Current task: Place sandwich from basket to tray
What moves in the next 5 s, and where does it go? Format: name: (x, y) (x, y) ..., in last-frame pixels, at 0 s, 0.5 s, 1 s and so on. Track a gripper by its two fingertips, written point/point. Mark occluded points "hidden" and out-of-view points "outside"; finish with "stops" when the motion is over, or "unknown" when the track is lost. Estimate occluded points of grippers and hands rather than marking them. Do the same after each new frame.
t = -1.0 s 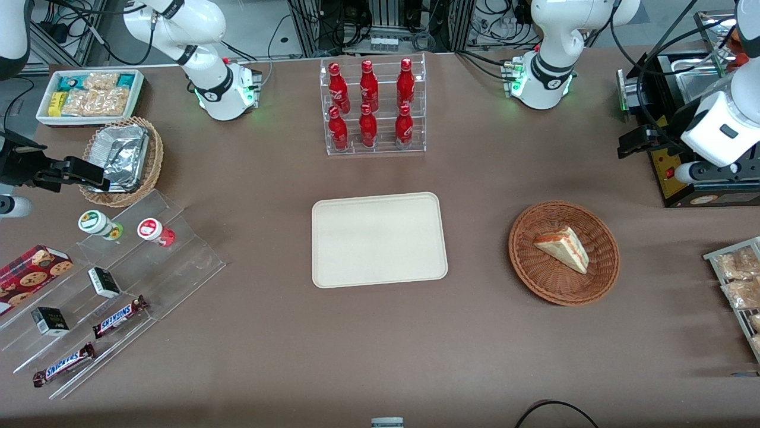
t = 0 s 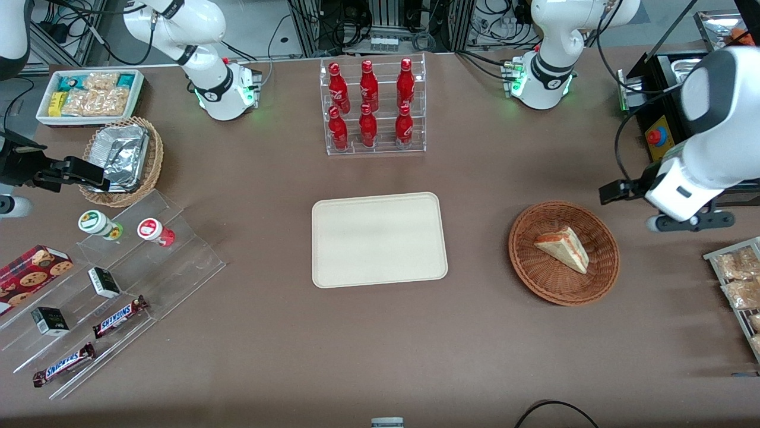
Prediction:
triangular sandwich: (565, 248) (565, 248) (565, 248) (565, 248) (565, 248) (565, 248) (566, 251) (541, 261) (479, 267) (417, 261) (388, 251)
gripper: (604, 200)/(645, 197) (586, 223)/(622, 215) (581, 243)/(605, 219) (576, 250)/(593, 223) (563, 254)/(579, 227) (558, 251)/(573, 225) (563, 244)/(569, 234) (538, 251)/(542, 247) (472, 248)/(478, 246) (409, 243)/(415, 242) (385, 233)/(391, 233)

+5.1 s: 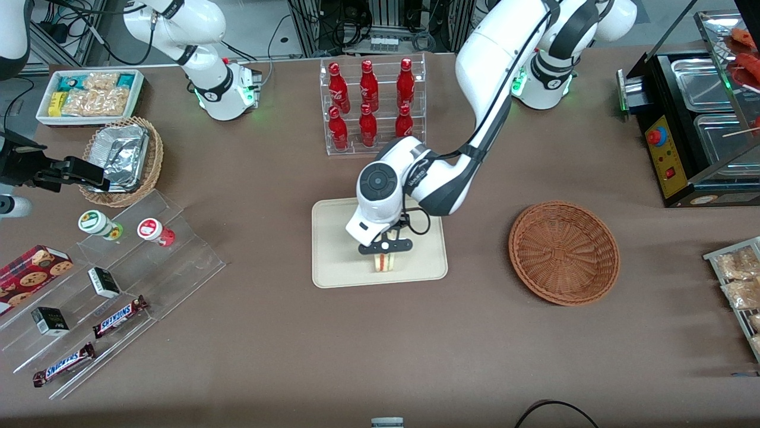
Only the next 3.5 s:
gripper: (381, 231)/(387, 231) (377, 223)/(382, 223) (380, 225)/(385, 224) (377, 228)/(389, 226) (369, 236)/(402, 230) (422, 239)/(460, 231) (515, 251)/(556, 246) (584, 223)/(626, 222)

